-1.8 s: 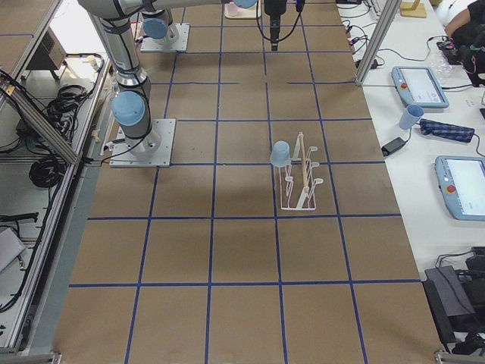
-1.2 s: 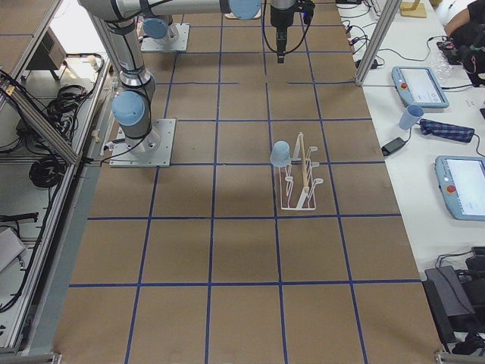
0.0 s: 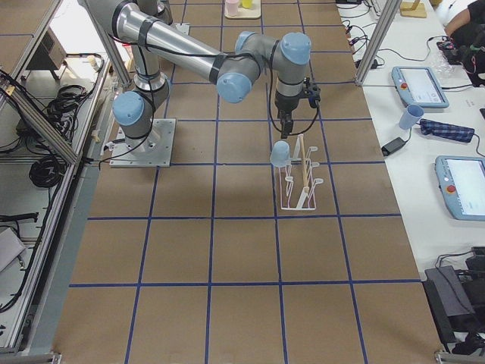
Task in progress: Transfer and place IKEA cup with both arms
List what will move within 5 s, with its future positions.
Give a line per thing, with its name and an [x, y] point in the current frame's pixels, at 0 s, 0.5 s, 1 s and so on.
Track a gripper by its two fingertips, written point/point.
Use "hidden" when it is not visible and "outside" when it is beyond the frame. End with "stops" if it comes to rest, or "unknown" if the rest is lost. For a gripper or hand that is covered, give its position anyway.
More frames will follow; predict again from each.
light blue cup: [280, 154] [280, 154] [280, 154] [280, 154] [280, 154] [280, 154] [280, 154] [280, 154] [282, 153] [280, 143] [274, 123]
robot's right gripper: [281, 119]/[284, 138] [283, 131]/[287, 150] [284, 134]/[288, 153] [283, 139]/[287, 158] [281, 142]/[285, 161] [281, 143]/[284, 162] [282, 143]/[285, 160] [282, 144]/[285, 160] [283, 145]/[285, 159] [285, 138]/[288, 152] [281, 118]/[284, 133]

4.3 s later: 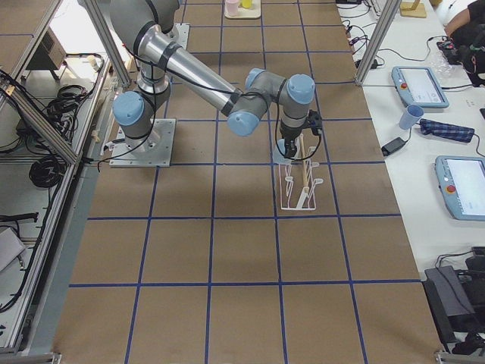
light blue cup: [283, 152] [277, 132] [270, 111] [259, 67] hidden hidden hidden hidden hidden hidden hidden
robot's left gripper: outside outside outside outside outside outside outside [254, 5]/outside [248, 5]/outside [247, 3]/outside outside
robot's right gripper: [285, 143]/[287, 157] [284, 129]/[287, 144] [273, 99]/[275, 115] [263, 57]/[262, 75] [263, 17]/[259, 36] outside/[260, 6] outside outside stops

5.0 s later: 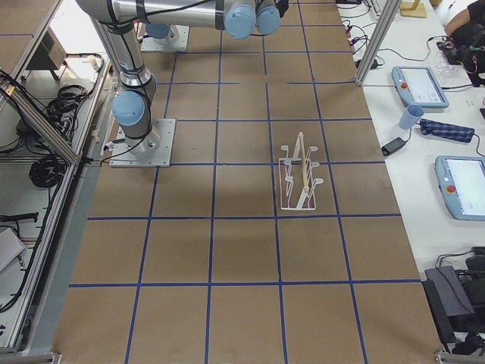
robot's left gripper: outside outside outside outside outside [249, 1]/[249, 0] [244, 3]/[244, 3] outside outside outside [255, 4]/[255, 4]
robot's right gripper: outside outside outside outside outside outside/[260, 14] [262, 24]/[259, 47] [266, 49]/[263, 66] [270, 54]/[267, 69] [272, 51]/[270, 67] [273, 50]/[270, 65]

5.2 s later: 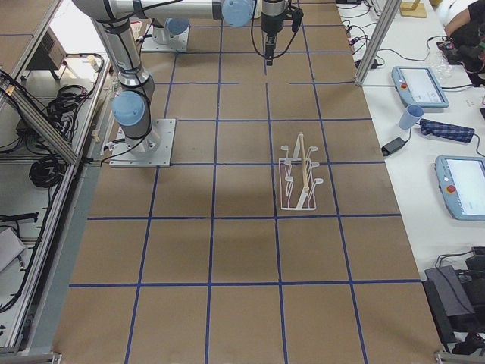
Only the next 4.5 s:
robot's left gripper: [255, 5]/[255, 5] [255, 7]/[251, 8] [256, 5]/[250, 7] outside outside outside outside outside stops

